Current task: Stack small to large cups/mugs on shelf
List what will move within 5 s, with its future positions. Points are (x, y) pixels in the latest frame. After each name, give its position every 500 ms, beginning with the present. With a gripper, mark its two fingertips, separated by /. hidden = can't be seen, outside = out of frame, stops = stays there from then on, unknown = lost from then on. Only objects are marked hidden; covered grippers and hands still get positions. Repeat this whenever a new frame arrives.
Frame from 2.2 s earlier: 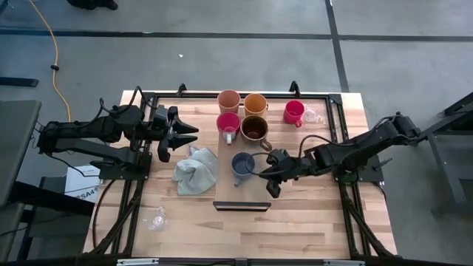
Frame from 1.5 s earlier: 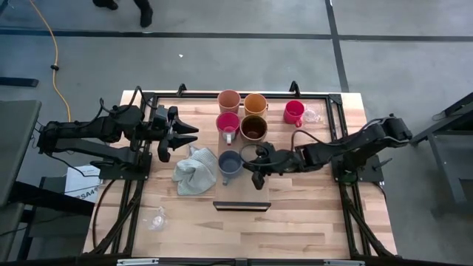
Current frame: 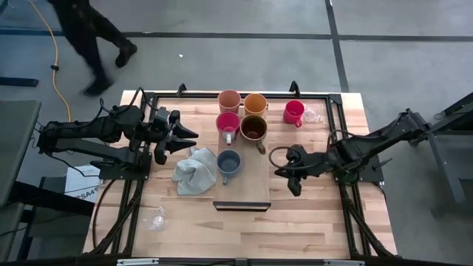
red mug: (294, 113) (294, 113) (294, 113) (294, 113) (294, 113) (294, 113) (293, 114) (292, 114) (292, 127) (293, 148) (284, 161)
robot's left gripper: (198, 136)/(197, 143) (197, 135)/(195, 142) (197, 134)/(196, 140) (197, 132)/(196, 138) (197, 131)/(196, 138) (197, 130)/(197, 136) stops
robot's right gripper: (275, 173)/(275, 173) (283, 154)/(283, 154) (296, 133)/(296, 133) (305, 113)/(305, 112) (295, 109)/(305, 111) (296, 113)/(306, 115) (294, 112)/(304, 116) (299, 115)/(300, 115) (297, 114)/(297, 114) (305, 136)/(305, 136) (290, 156)/(290, 156)

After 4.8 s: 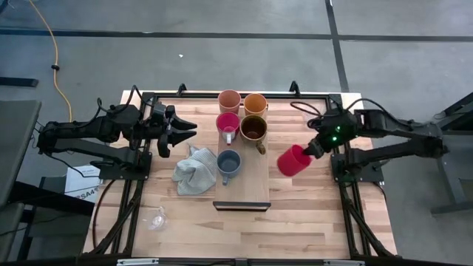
red mug: (293, 160) (272, 163) (260, 167) (257, 166) (257, 165) (257, 164) (257, 164) (255, 161) stops
robot's left gripper: (197, 127)/(197, 133) (197, 127)/(197, 132) (197, 127)/(197, 133) (197, 127)/(197, 133) (197, 127)/(197, 133) (197, 127)/(197, 133) (197, 127)/(197, 133) (197, 127)/(197, 133) (197, 127)/(197, 133) (196, 168)/(195, 170) (213, 188)/(213, 188)
robot's right gripper: (302, 154)/(302, 154) (281, 153)/(281, 153) (269, 161)/(269, 161) (267, 160)/(267, 160) (263, 159)/(268, 158) (264, 154)/(270, 151) (275, 183)/(276, 183) (258, 179)/(258, 179) (257, 173)/(257, 173) (270, 174)/(270, 174) (281, 172)/(281, 172)

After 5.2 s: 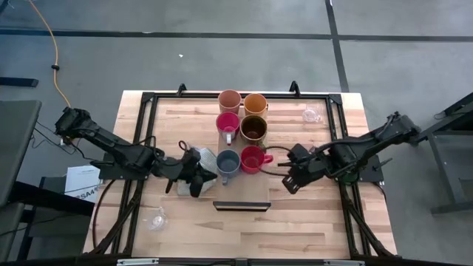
clear plastic cup: (312, 115) (312, 115) (312, 115) hidden hidden hidden (310, 115) (309, 114) (311, 114) (307, 130) (293, 158)
robot's left gripper: (217, 177)/(217, 177) (221, 174)/(221, 174) (217, 173)/(217, 173) (194, 145)/(194, 145) stops
robot's right gripper: (289, 172)/(289, 172) (289, 172)/(289, 172) (290, 171)/(290, 171) (304, 118)/(305, 118) (313, 113)/(323, 117) (316, 111)/(322, 118) (312, 112)/(317, 118) (314, 116)/(314, 116) (317, 110)/(317, 110) (317, 125)/(317, 125) (300, 168)/(300, 168)

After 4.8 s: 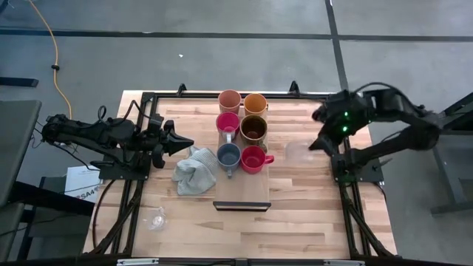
clear plastic cup: (299, 152) (284, 166) (270, 181) (260, 190) (258, 191) (256, 192) (257, 192) (259, 192) (258, 189) (256, 186) (254, 186)
robot's left gripper: (194, 143)/(194, 143) (194, 143)/(194, 143) (199, 162)/(199, 162) (238, 176)/(238, 176) (246, 185)/(246, 185) (243, 189)/(243, 189) (244, 195)/(244, 195) (236, 181)/(236, 181) (213, 150)/(213, 150) (208, 145)/(208, 145) (202, 142)/(202, 142)
robot's right gripper: (309, 149)/(309, 149) (286, 182)/(286, 182) (281, 178)/(281, 178) (273, 183)/(273, 183) (271, 184)/(271, 184) (267, 183)/(267, 183) (264, 183)/(264, 183) (265, 181)/(265, 181) (263, 178)/(263, 178) stops

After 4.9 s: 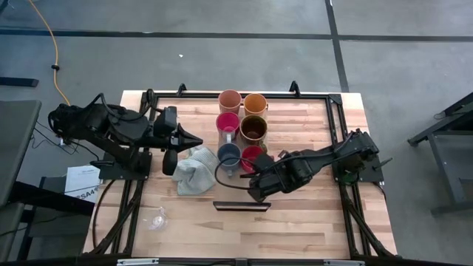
robot's left gripper: (203, 142)/(203, 142) (202, 142)/(202, 142) (202, 143)/(202, 143) (197, 141)/(197, 141) (198, 163)/(198, 163) (193, 152)/(193, 152) (193, 152)/(193, 154) (185, 166)/(186, 174) (158, 206)/(164, 214) (149, 207)/(148, 217) (151, 210)/(151, 216)
robot's right gripper: (262, 176)/(262, 176) (262, 177)/(262, 177) (260, 179)/(264, 175) (263, 180)/(267, 174) (285, 174)/(289, 169) (285, 142)/(285, 137) stops

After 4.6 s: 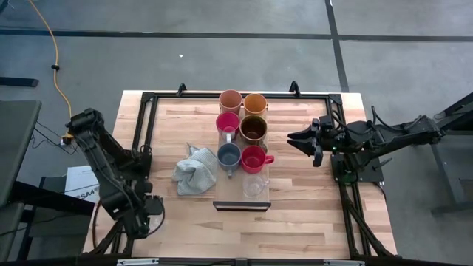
clear plastic cup: (157, 219) (157, 219) (157, 218) (160, 215) (164, 210) (196, 187) (215, 185) (226, 184) (230, 185) stops
robot's left gripper: (150, 209)/(149, 218) (151, 212)/(151, 218) (150, 201)/(150, 212) (152, 201)/(153, 207) (156, 205)/(156, 205) (189, 178)/(189, 178) (212, 172)/(212, 172) (221, 180)/(221, 180) (222, 182)/(222, 182) (226, 182)/(224, 185) (227, 180)/(224, 186)

